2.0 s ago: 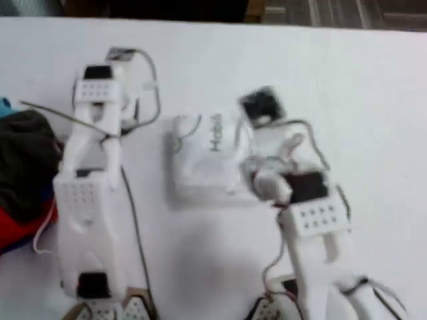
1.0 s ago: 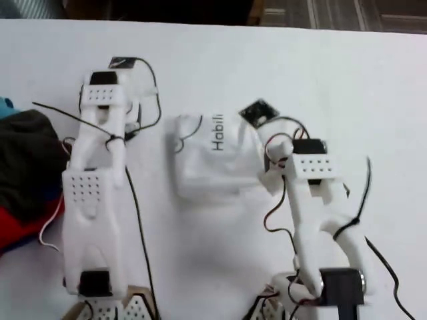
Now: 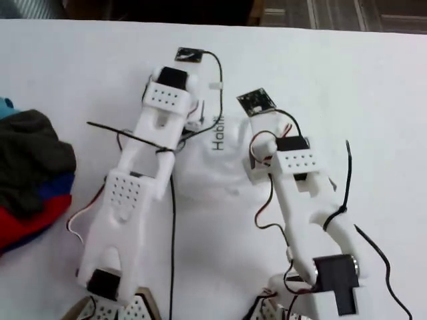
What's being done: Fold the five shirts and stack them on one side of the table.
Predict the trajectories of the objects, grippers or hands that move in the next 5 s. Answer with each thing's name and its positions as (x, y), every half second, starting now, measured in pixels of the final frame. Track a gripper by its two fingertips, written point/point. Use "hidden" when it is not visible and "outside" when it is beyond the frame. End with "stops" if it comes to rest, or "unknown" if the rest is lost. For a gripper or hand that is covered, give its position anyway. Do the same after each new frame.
left gripper: (188, 128)/(178, 125) (185, 125)/(175, 122) (183, 121)/(172, 119) (188, 134)/(178, 130) (194, 147)/(183, 142) (199, 159)/(189, 153) (201, 164)/(191, 158) (202, 168)/(192, 161) (188, 162)/(178, 157) (152, 146)/(141, 143) (115, 130)/(104, 130)
right gripper: (255, 163)/(267, 157) (259, 156)/(271, 150) (263, 148)/(276, 143) (266, 133)/(279, 128) (268, 118)/(283, 114) (271, 103)/(286, 100) (255, 117)/(272, 112) (252, 124)/(269, 119) (260, 122)/(275, 118) (257, 124)/(268, 121) (253, 126)/(261, 124)

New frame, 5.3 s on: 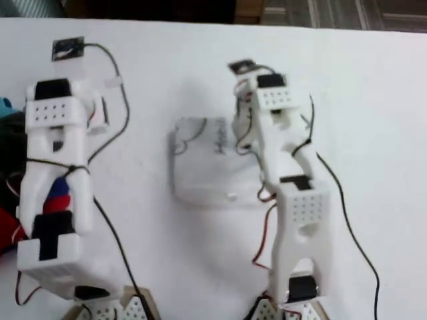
white printed shirt: (222, 161) (238, 156) (254, 152) (311, 136) (335, 125) (340, 123) (343, 123) stops
dark grey printed shirt: (28, 159) (28, 159) (28, 159) (28, 159) (28, 159) (28, 159) (28, 159) (28, 159) (27, 159) (28, 153) (51, 143)
left gripper: (93, 120)/(82, 122) (92, 122)/(80, 124) (90, 123)/(78, 125) (89, 123)/(78, 125) (89, 123)/(78, 125) (78, 119)/(65, 121) (65, 113)/(48, 116) (32, 147)/(21, 155) (5, 182)/(0, 193) (23, 147)/(19, 151) (63, 96)/(56, 98)
right gripper: (251, 127)/(257, 125) (267, 122)/(273, 120) (282, 116)/(288, 114) (339, 110)/(345, 110) (359, 103)/(365, 103) (352, 100)/(363, 99) (342, 98)/(358, 95) (318, 99)/(337, 94) (291, 115)/(310, 105) (289, 133)/(308, 122) (298, 133)/(316, 123)

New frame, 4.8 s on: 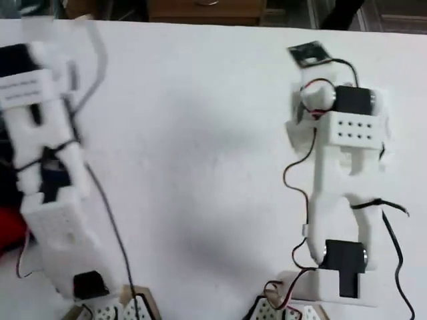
dark grey printed shirt: (31, 143) (81, 142) (132, 140) (130, 138) (130, 137) (145, 136) (161, 135) (163, 134) stops
left gripper: (53, 97)/(47, 99) (78, 95)/(71, 96) (103, 93)/(95, 93) (73, 127)/(56, 129) (68, 137)/(50, 139) (70, 137)/(56, 139) (69, 138)/(61, 140) (56, 151)/(51, 153) (54, 152)/(49, 154) (56, 152)/(51, 154) (59, 153)/(55, 155)
right gripper: (301, 131)/(320, 122) (293, 135)/(312, 125) (285, 138)/(304, 129) (216, 158)/(229, 144) (201, 164)/(211, 151) (239, 137)/(246, 129) (265, 112)/(272, 107) (210, 127)/(220, 117) (167, 159)/(179, 148) (174, 143)/(181, 138) (200, 129)/(209, 121)

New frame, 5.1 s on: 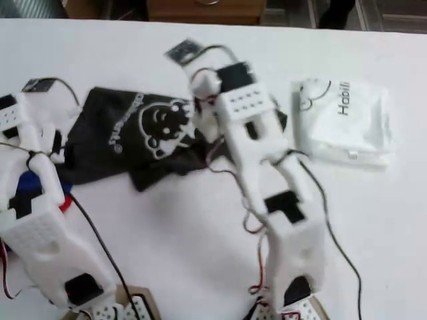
dark grey printed shirt: (165, 137) (165, 137) (165, 137) (166, 140) (168, 144) (169, 147) (169, 149) (169, 149) (169, 149) (171, 146) (175, 139)
left gripper: (60, 153)/(55, 155) (66, 144)/(61, 146) (64, 144)/(59, 146) (64, 145)/(59, 147) (64, 145)/(60, 147) (65, 146)/(60, 148) (88, 138)/(75, 138) (94, 148)/(80, 146) (97, 153)/(83, 150) stops
right gripper: (206, 127)/(215, 118) (209, 169)/(221, 158) (174, 169)/(184, 160) (188, 174)/(196, 166) (213, 180)/(222, 173) (239, 187)/(247, 180) (232, 198)/(244, 187) (241, 180)/(253, 169) (241, 156)/(252, 148) (236, 125)/(242, 120) (253, 101)/(260, 96)

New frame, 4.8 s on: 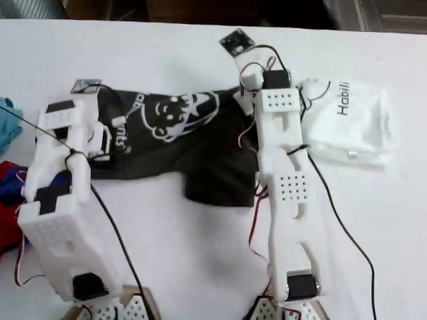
right gripper: (250, 104)/(256, 100) (257, 97)/(267, 91) (241, 111)/(254, 102) (207, 148)/(221, 137) (197, 172)/(210, 160) (201, 185)/(214, 172) (215, 192)/(227, 180) (229, 199)/(240, 189) (227, 199)/(239, 189) (226, 199)/(239, 190) (223, 198)/(238, 188)

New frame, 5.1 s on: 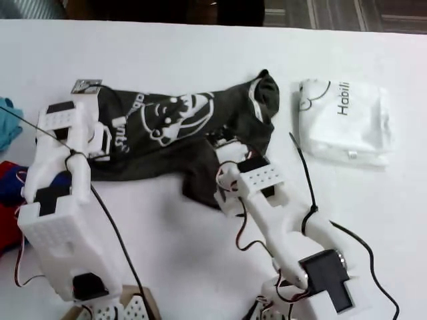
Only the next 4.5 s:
left gripper: (96, 153)/(83, 150) (96, 153)/(83, 150) (96, 153)/(83, 150) (98, 152)/(82, 146) (100, 151)/(82, 143) (102, 151)/(81, 141) (97, 161)/(80, 145) (93, 171)/(79, 149) (86, 159)/(77, 148) (78, 169)/(71, 162)
right gripper: (223, 198)/(238, 187) (224, 197)/(239, 187) (238, 195)/(244, 189) (255, 189)/(262, 184) (272, 183)/(279, 180) (287, 178)/(293, 175) (286, 175)/(293, 171) (285, 171)/(292, 168) (279, 169)/(285, 165) (278, 169)/(285, 165)

